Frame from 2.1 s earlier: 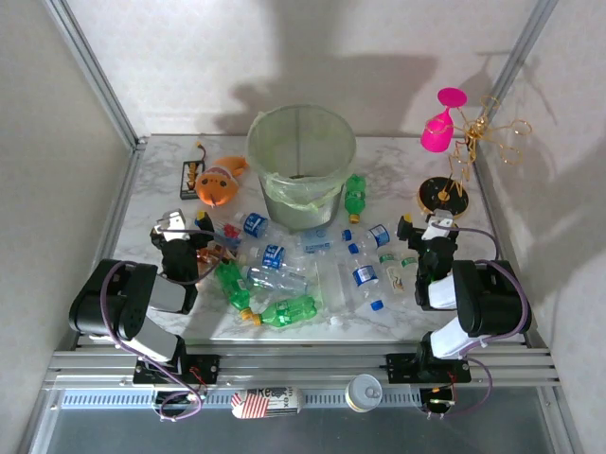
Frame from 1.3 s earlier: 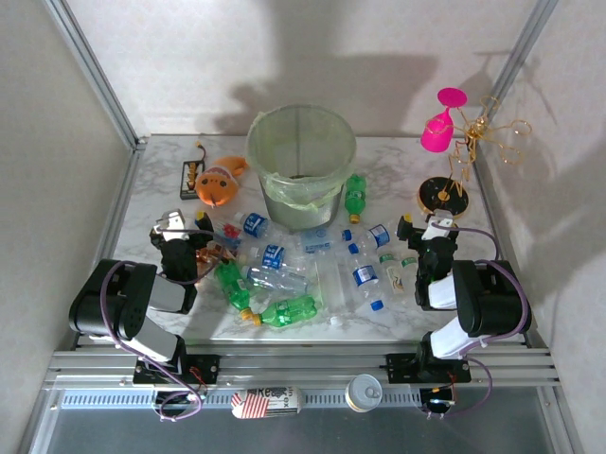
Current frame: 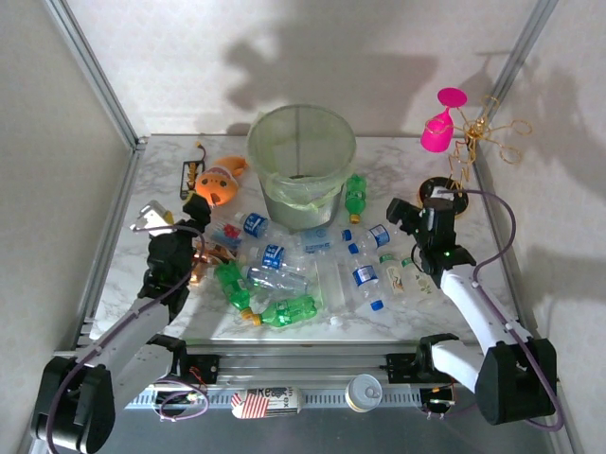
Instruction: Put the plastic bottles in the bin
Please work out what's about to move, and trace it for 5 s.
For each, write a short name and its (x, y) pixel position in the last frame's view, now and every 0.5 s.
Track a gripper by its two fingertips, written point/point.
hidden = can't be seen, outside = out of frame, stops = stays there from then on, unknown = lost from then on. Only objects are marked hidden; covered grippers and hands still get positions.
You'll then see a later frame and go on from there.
clear square bottle with green label: (417, 279) (417, 279) (417, 279) (418, 280) (418, 277) (417, 267) (407, 221) (356, 152) (305, 134) (294, 154) hidden
robot's left gripper: (169, 210)/(193, 193) (219, 221)/(240, 208) (219, 219)/(242, 206) (211, 218)/(234, 205) (203, 224)/(227, 210) (197, 223)/(220, 208) (199, 227)/(221, 210) (188, 226)/(209, 208) (172, 236)/(192, 217) (169, 242)/(189, 222) (163, 240)/(183, 217)
robot's right gripper: (398, 204)/(427, 216) (404, 251)/(430, 264) (408, 262)/(434, 273) (417, 254)/(438, 266) (416, 253)/(431, 261) (420, 247)/(431, 253) (415, 186)/(427, 192) (345, 88)/(358, 90) (284, 110)/(297, 109) (274, 130)/(296, 127) (288, 123)/(318, 117)

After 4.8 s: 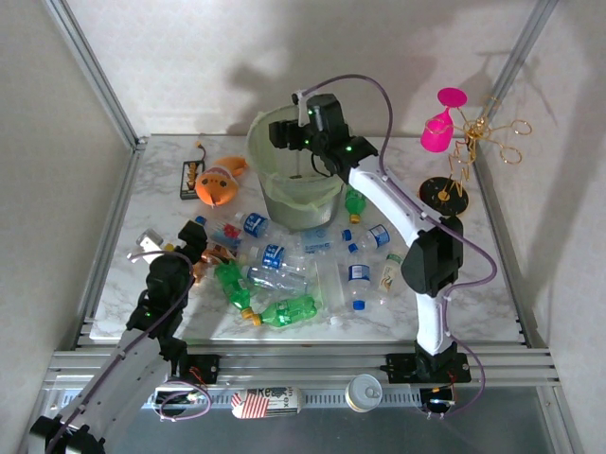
bottle with red label: (187, 271) (187, 271) (186, 271) (185, 271) (184, 271) (178, 255) (170, 234) (162, 213) (209, 156) (285, 104) (311, 132)
robot's left gripper: (170, 244)/(189, 222) (159, 234)/(178, 208) (156, 244)/(177, 215) (160, 274)/(179, 245) (165, 287)/(183, 258) (170, 282)/(183, 258) (168, 270)/(176, 253) (151, 230)/(158, 214) (203, 152)/(214, 142) (278, 98)/(295, 92) (304, 124)/(322, 121)
robot's right gripper: (275, 128)/(300, 124) (312, 135)/(349, 128) (347, 200)/(383, 197) (351, 217)/(384, 219) (354, 210)/(386, 215) (352, 209)/(384, 214) (353, 209)/(385, 214) (353, 210)/(385, 215) (357, 215)/(388, 220) (364, 220)/(395, 226) (367, 227)/(398, 234)

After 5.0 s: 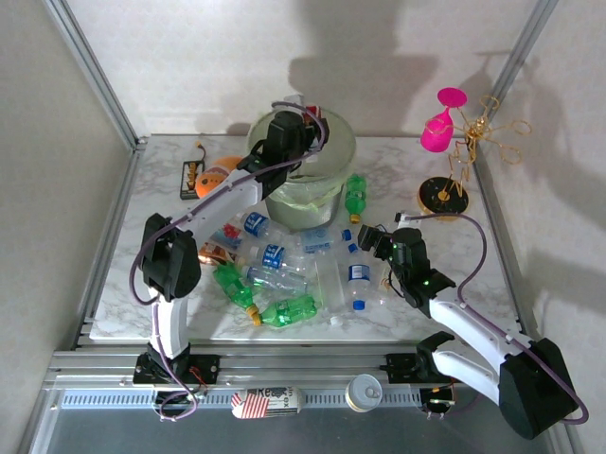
bottle with red label: (311, 132) (314, 157) (313, 173) (309, 176) stops
clear bottle with green and cream label: (388, 273) (388, 273) (388, 273) (388, 273) (387, 273) (387, 273) (384, 271) (384, 261) (383, 222) (365, 134) (322, 115)
robot's left gripper: (304, 125)/(322, 122) (302, 128)/(328, 125) (283, 121)/(315, 118) (221, 190)/(248, 177) (229, 229)/(248, 212) (236, 231)/(256, 214) (236, 230)/(256, 214) (233, 230)/(252, 213) (201, 227)/(218, 207) (186, 242)/(202, 221) (180, 250)/(196, 228)
robot's right gripper: (367, 227)/(398, 234) (367, 229)/(398, 236) (366, 228)/(397, 236) (375, 231)/(406, 244) (375, 247)/(404, 262) (377, 266)/(398, 279) (377, 266)/(395, 277) (378, 265)/(394, 275) (373, 215)/(390, 221) (354, 132)/(371, 134) (311, 117)/(326, 118)

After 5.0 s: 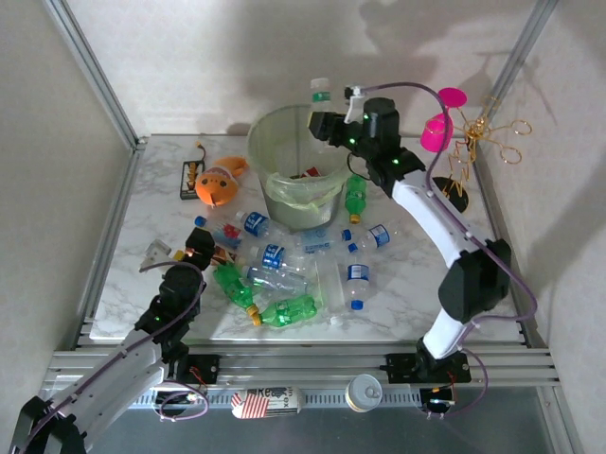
clear bottle with green and cream label: (322, 115) (291, 133) hidden hidden hidden hidden hidden hidden hidden hidden hidden
brown coffee bottle: (213, 254) (213, 254) (213, 254) (213, 254) (213, 254) (213, 254) (213, 254) (214, 252) (213, 252) (200, 237) (187, 222)
robot's left gripper: (180, 250)/(196, 228) (179, 253)/(196, 231) (176, 254)/(194, 232) (177, 257)/(196, 233) (186, 255)/(206, 230) (189, 258)/(209, 233) (193, 255)/(211, 230) (191, 252)/(206, 231) (187, 251)/(198, 235) (170, 251)/(179, 235) (153, 220)/(162, 203)
robot's right gripper: (312, 117)/(327, 118) (282, 131)/(302, 130) (279, 118)/(311, 114) (322, 126)/(359, 122) (360, 187)/(395, 191) (365, 197)/(398, 205) (367, 199)/(399, 208) stops

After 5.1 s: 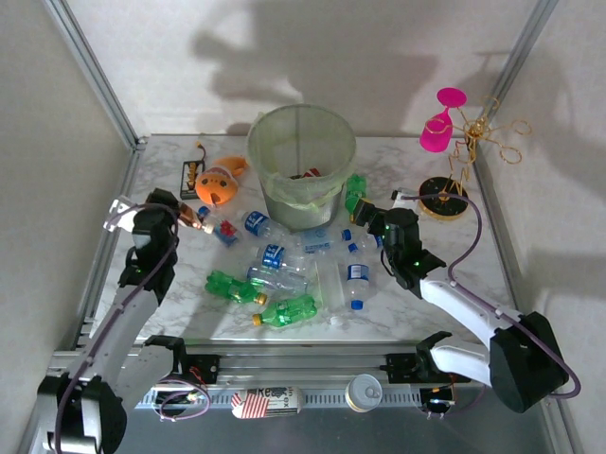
brown coffee bottle: (183, 213) (204, 163) (265, 113) (297, 142) (313, 171) (309, 179) stops
robot's left gripper: (148, 209)/(157, 192) (171, 151)/(180, 136) (240, 93)/(254, 81) (265, 114)/(286, 102) (266, 117)/(294, 102) (228, 137)/(254, 124) (216, 221)/(235, 202) (236, 240)/(253, 221) (244, 239)/(261, 221) stops
robot's right gripper: (365, 201)/(396, 210) (364, 204)/(396, 213) (373, 210)/(403, 220) (378, 215)/(407, 227) (376, 217)/(405, 228) (371, 209)/(399, 220) (361, 186)/(387, 196) (348, 182)/(372, 190) (346, 187)/(368, 196) (348, 194)/(366, 201) (352, 192)/(368, 198)

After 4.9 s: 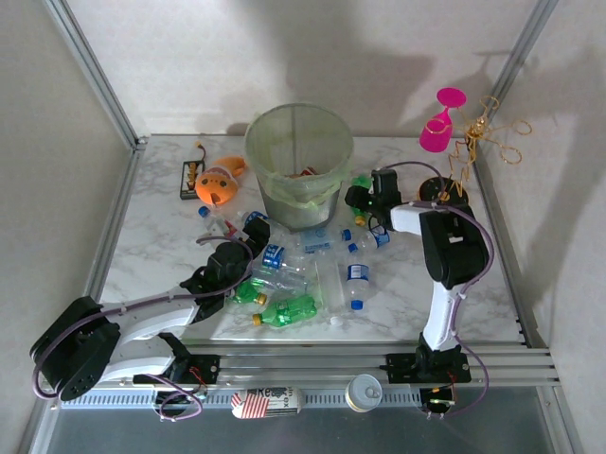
green bottle with yellow cap: (361, 199) (369, 185) (373, 169) (337, 145) (302, 139) (286, 171) (283, 179) stops
robot's left gripper: (243, 239)/(261, 220) (238, 235)/(255, 216) (220, 229)/(236, 209) (214, 231)/(231, 210) (196, 243)/(212, 222) (188, 248)/(204, 226) (187, 251)/(204, 228) (192, 241)/(212, 218) (207, 231)/(230, 211) (207, 236)/(231, 216) (196, 245)/(219, 226)
robot's right gripper: (351, 195)/(366, 201) (359, 183)/(375, 187) (369, 178)/(385, 182) (323, 137)/(341, 136) (288, 136)/(307, 133) (282, 138)/(311, 134) (314, 142)/(348, 137) (358, 187)/(393, 192) (363, 215)/(392, 227) stops

